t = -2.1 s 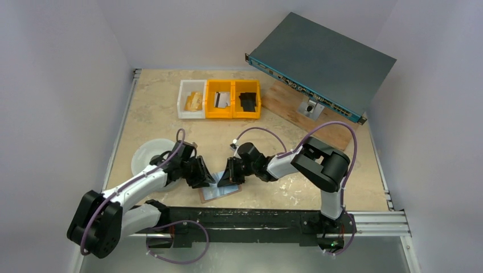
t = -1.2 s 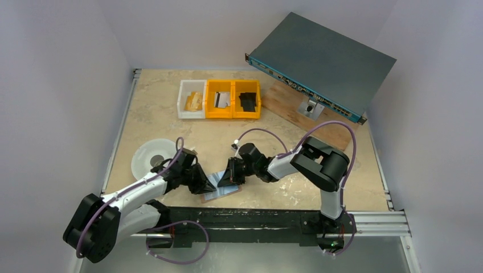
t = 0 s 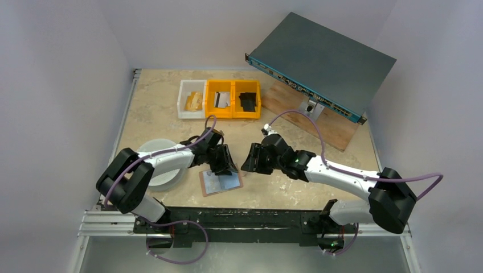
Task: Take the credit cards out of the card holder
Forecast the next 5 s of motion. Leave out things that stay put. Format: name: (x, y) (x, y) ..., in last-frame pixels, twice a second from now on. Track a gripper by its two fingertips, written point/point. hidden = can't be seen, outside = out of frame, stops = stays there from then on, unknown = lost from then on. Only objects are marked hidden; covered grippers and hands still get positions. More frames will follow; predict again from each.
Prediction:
brown card holder with clear sleeves: (221, 181) (221, 181) (221, 181) (222, 181) (223, 180) (224, 180) (224, 180) (225, 180) (227, 180) (229, 181) (232, 181)
silver-white credit card: (212, 182) (212, 182) (212, 182) (213, 181) (214, 181) (215, 180) (215, 180) (216, 180) (218, 180) (220, 179) (223, 179)
robot's left gripper: (232, 173)/(237, 171) (234, 174)/(240, 171) (229, 171)/(237, 168) (209, 176)/(214, 173) (208, 179)/(211, 177) (211, 177)/(213, 176) (206, 180)/(209, 179) (206, 180)/(209, 179) (209, 180)/(209, 180) (211, 180)/(212, 179) (214, 179)/(215, 179)
robot's right gripper: (242, 168)/(251, 169) (237, 176)/(239, 177) (231, 181)/(232, 181) (228, 179)/(230, 179) (218, 178)/(221, 178) (217, 180)/(221, 180) (218, 180)/(222, 180) (218, 180)/(222, 180) (221, 180)/(226, 181) (221, 180)/(226, 181) (227, 182)/(229, 182)

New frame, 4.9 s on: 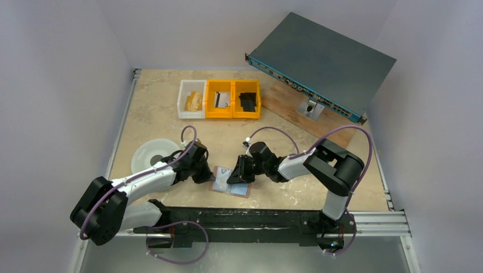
silver-white credit card: (223, 179) (223, 179) (224, 179) (225, 179) (226, 179) (226, 179) (227, 178) (228, 178) (230, 176) (233, 175) (236, 172)
robot's left gripper: (214, 179)/(215, 179) (212, 183)/(213, 183) (208, 189)/(210, 189) (217, 178)/(219, 178) (219, 178)/(220, 178) stops
robot's right gripper: (227, 181)/(228, 182) (228, 181)/(229, 181) (230, 177)/(233, 178) (230, 177)/(234, 177) (229, 177)/(234, 177) (229, 177)/(233, 178) (229, 177)/(232, 178) (231, 177)/(234, 178) (234, 178)/(234, 178) (237, 176)/(237, 176) (240, 173)/(241, 174)

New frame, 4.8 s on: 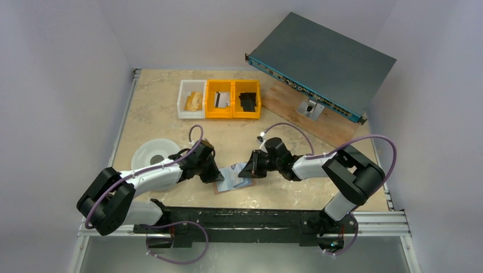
silver-white credit card: (236, 174) (236, 169) (234, 160) (233, 153) (230, 151) (222, 109) (221, 101) stops
robot's left gripper: (222, 178)/(222, 178) (219, 176)/(222, 175) (219, 161)/(226, 158) (228, 161)/(233, 157) (230, 156)/(231, 156) (221, 110)/(222, 110) (220, 98)/(220, 98) (216, 98)/(224, 94) (211, 93)/(223, 87) (202, 117)/(214, 111) (187, 163)/(200, 158)
robot's right gripper: (239, 175)/(240, 175) (240, 172)/(241, 172) (240, 161)/(241, 161) (235, 155)/(236, 155) (236, 154)/(244, 159) (243, 151)/(255, 154) (253, 150)/(265, 153) (256, 153)/(269, 155) (256, 152)/(270, 155) (241, 168)/(258, 167) (217, 177)/(234, 173)

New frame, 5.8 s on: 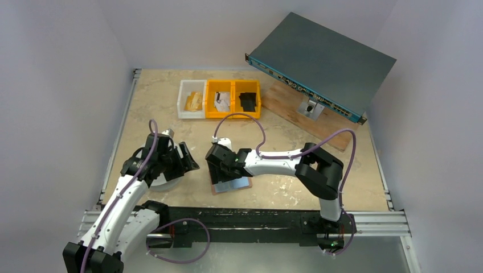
robot's left gripper: (184, 173)/(198, 166) (187, 174)/(201, 167) (200, 180)/(209, 175) (212, 182)/(219, 178) (219, 181)/(221, 180) (216, 181)/(217, 180) (217, 180)/(217, 180) (231, 175)/(234, 174) (241, 174)/(247, 172) (238, 170)/(244, 167) (214, 165)/(221, 162)
robot's right gripper: (214, 180)/(228, 176) (220, 179)/(227, 177) (224, 177)/(225, 177) (222, 177)/(223, 177) (222, 177)/(223, 177) (218, 176)/(226, 176) (220, 166)/(233, 166) (237, 157)/(251, 158) (246, 161)/(260, 162) (246, 161)/(259, 162) (226, 171)/(237, 170)

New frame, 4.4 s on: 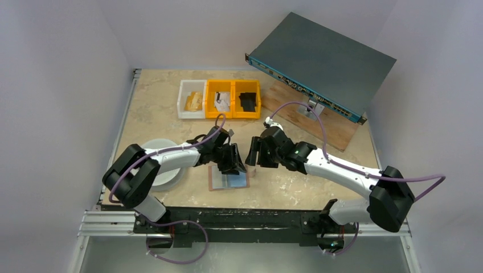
robot's left gripper: (239, 172)/(245, 170) (223, 164)/(230, 162) (198, 170)/(207, 165) (196, 171)/(205, 166) (199, 174)/(207, 170) (213, 176)/(219, 173) (218, 179)/(221, 178) (217, 176)/(218, 175) (218, 175)/(219, 175) (227, 185)/(227, 185) (243, 180)/(250, 179)
robot's right gripper: (247, 161)/(260, 162) (236, 167)/(247, 167) (218, 175)/(227, 173) (218, 177)/(227, 174) (223, 177)/(226, 176) (224, 176)/(226, 176) (222, 176)/(224, 176) (223, 176)/(227, 175) (222, 166)/(231, 166) (241, 162)/(250, 163) (249, 162)/(259, 163)

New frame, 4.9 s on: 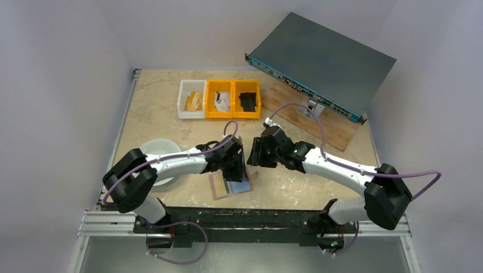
gold credit card with black stripe: (222, 185) (222, 185) (222, 185) (222, 185) (222, 185) (225, 184) (227, 184) (228, 183) (228, 183) stops
robot's left gripper: (242, 180)/(248, 179) (241, 178)/(250, 176) (220, 173)/(226, 171) (214, 180)/(216, 180) (215, 182)/(216, 181) (217, 182)/(217, 181) (219, 181)/(220, 181) stops
robot's right gripper: (248, 162)/(258, 163) (250, 162)/(260, 162) (240, 168)/(249, 168) (224, 181)/(230, 180) (224, 180)/(230, 179) (223, 181)/(229, 181) (224, 180)/(230, 181) (229, 180)/(234, 181) (232, 181)/(234, 182) (235, 180)/(236, 180) (236, 180)/(238, 181)

